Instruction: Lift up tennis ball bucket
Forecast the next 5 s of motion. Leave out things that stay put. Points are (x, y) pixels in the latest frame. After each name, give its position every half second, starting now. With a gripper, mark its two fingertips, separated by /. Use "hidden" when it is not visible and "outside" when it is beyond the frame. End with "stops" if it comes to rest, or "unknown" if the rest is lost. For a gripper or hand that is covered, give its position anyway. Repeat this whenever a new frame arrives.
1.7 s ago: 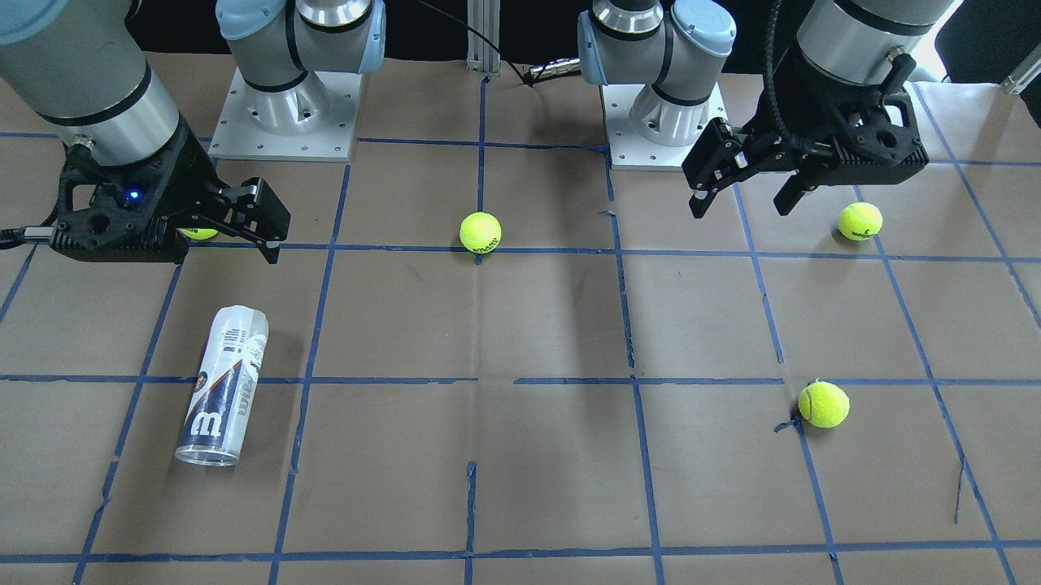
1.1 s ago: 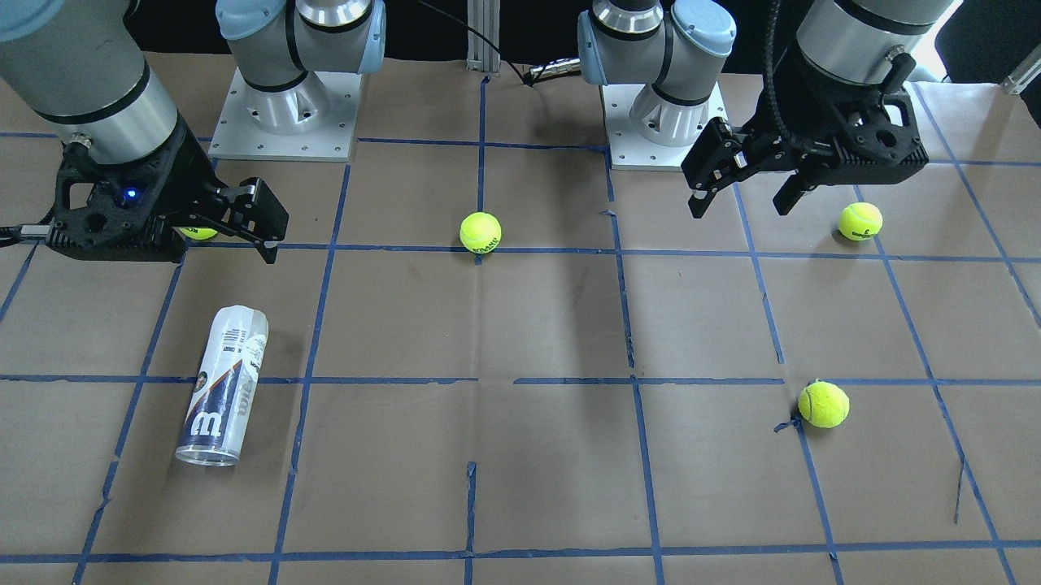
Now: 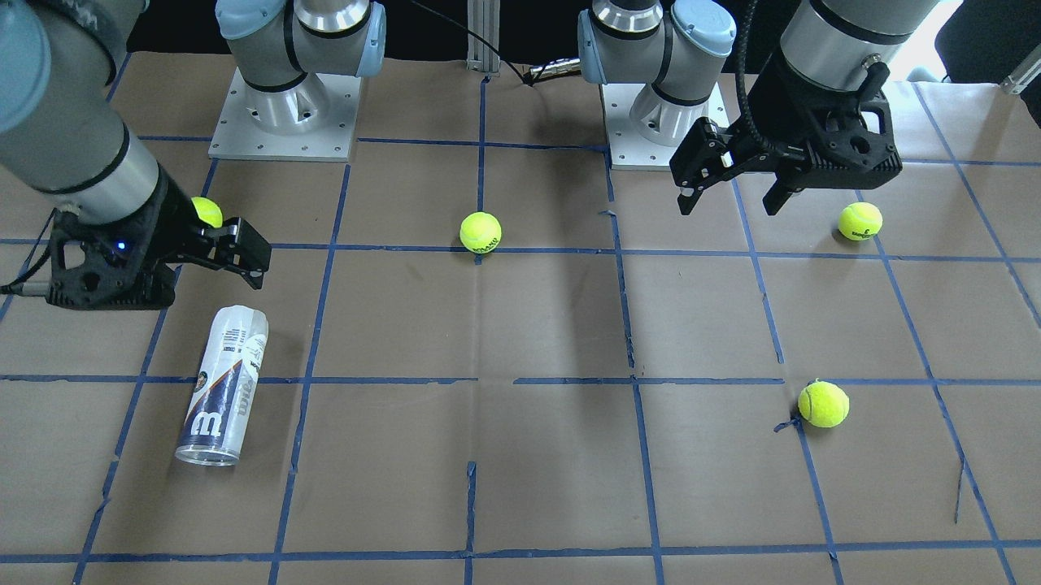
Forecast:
white and blue tennis ball can: (223, 385) (223, 385) (223, 385) (223, 385) (224, 385) (241, 394) (261, 404) (338, 429) (415, 453) (439, 463) (450, 470)
robot's right gripper: (258, 284)/(177, 285) (257, 337)/(185, 338) (250, 375)/(185, 375) (255, 398)/(192, 398) (254, 403)/(195, 402) (245, 403)/(202, 404) (287, 413)/(241, 425) (366, 421)/(327, 454) (450, 441)/(428, 483) (481, 450)/(472, 493) (482, 450)/(478, 494)

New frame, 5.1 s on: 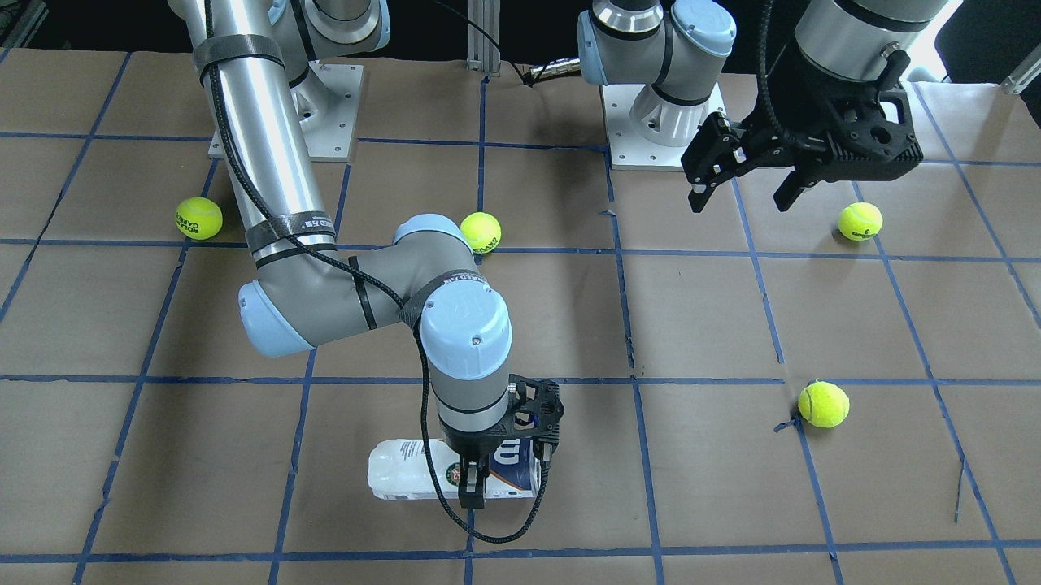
white and blue tennis ball can: (452, 471) (452, 471) (452, 471) (452, 471) (452, 471) (452, 471) (451, 471) (446, 471) (461, 459) (512, 449) (588, 446)
robot's left gripper: (774, 207)/(696, 208) (775, 217)/(698, 218) (742, 269)/(674, 270) (685, 387)/(626, 388) (626, 432)/(574, 433) (555, 454)/(511, 454) (532, 461)/(495, 458) (515, 464)/(491, 462) (497, 448)/(495, 448) (552, 435)/(550, 435) (609, 418)/(605, 418)
robot's right gripper: (481, 446)/(476, 495) (479, 434)/(473, 497) (461, 434)/(435, 501) (379, 386)/(303, 436) (287, 275)/(199, 292) (261, 249)/(174, 255) (266, 255)/(183, 246) (286, 261)/(204, 247) (292, 267)/(210, 254) (281, 271)/(197, 258) (269, 271)/(186, 257)

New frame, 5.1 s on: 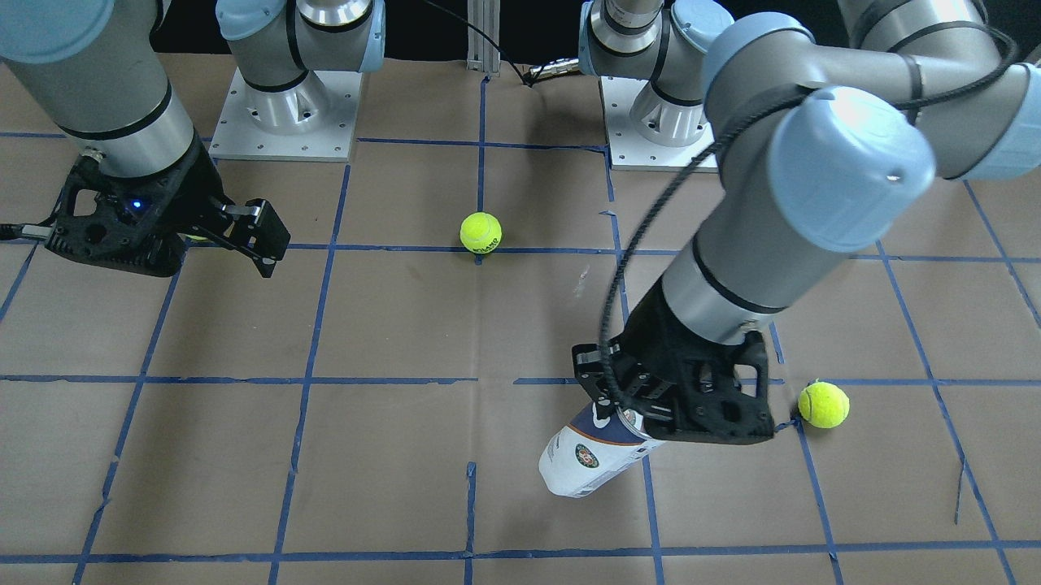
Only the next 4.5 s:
white and blue tennis ball can: (603, 445) (585, 454) (577, 448) (583, 447) (593, 450) stops
robot's left gripper: (605, 412)/(601, 412) (560, 420)/(556, 419) (546, 421)/(542, 420) (548, 417)/(540, 414) (575, 393)/(540, 383) (677, 293)/(597, 279) (731, 232)/(645, 225) (737, 193)/(657, 192) (742, 199)/(663, 200) (754, 203)/(675, 205)

